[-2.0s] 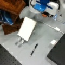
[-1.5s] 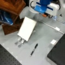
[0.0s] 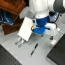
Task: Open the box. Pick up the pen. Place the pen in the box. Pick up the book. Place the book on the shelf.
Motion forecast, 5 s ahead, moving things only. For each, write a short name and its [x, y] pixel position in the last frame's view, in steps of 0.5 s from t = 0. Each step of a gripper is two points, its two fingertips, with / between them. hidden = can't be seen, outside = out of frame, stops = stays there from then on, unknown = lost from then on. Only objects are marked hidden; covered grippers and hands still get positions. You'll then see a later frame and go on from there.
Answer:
gripper: [43, 36]/[51, 39] [45, 40]/[52, 42] [47, 42]/[54, 43] [48, 42]/[55, 41] [48, 41]/[55, 40] [50, 42]/[57, 41] [51, 43]/[57, 41] [52, 44]/[58, 42] [53, 44]/[57, 43] [55, 44]/[56, 43] [55, 43]/[56, 43]

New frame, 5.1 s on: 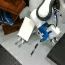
black box lid with white tab: [60, 52] [60, 51] [62, 52] [64, 54] hidden hidden hidden hidden hidden hidden hidden
gripper: [55, 43]/[56, 43] [58, 41]/[59, 41] [63, 40]/[64, 39] outside outside outside outside outside outside outside outside

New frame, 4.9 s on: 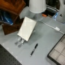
gripper: outside outside outside [58, 24]/outside [48, 20]/[58, 24] [43, 23]/[54, 26] [37, 29]/[48, 30] [35, 35]/[45, 34] [32, 41]/[42, 39] [30, 44]/[40, 43] [30, 46]/[39, 44]

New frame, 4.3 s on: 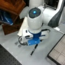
black and silver pen: [34, 50] [34, 50] [34, 50] [34, 50] [34, 50] [34, 50] [34, 50] [36, 49] [38, 48] [42, 46] [45, 43]
gripper: [31, 43]/[40, 41] [30, 46]/[39, 44] [30, 47]/[39, 45] [30, 50]/[38, 48] [30, 50]/[39, 49] [30, 51]/[38, 50] [32, 50]/[35, 50] [34, 50]/[35, 50] [37, 47]/[38, 47] [41, 44]/[42, 44] [45, 42]/[46, 42]

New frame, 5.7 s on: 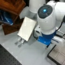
black and silver pen: [50, 43] [58, 44] [63, 47] [64, 50] [64, 53] [64, 54] [64, 53] [64, 53] stops
gripper: [50, 42]/[51, 43] [57, 44]/[58, 45] [62, 46]/[64, 46] [64, 48]/outside outside outside [64, 50]/outside [62, 46]/outside [57, 38]/outside [44, 27]/[53, 32] [36, 22]/[45, 27]

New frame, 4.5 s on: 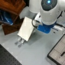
gripper: [44, 27]/[53, 32] [36, 22]/[45, 27] [31, 20]/[40, 25] [31, 20]/[39, 25] [32, 21]/[38, 26] [30, 22]/[37, 26] [30, 22]/[36, 26] [30, 22]/[36, 26] [31, 22]/[36, 26] [32, 23]/[35, 25] [33, 23]/[33, 24]

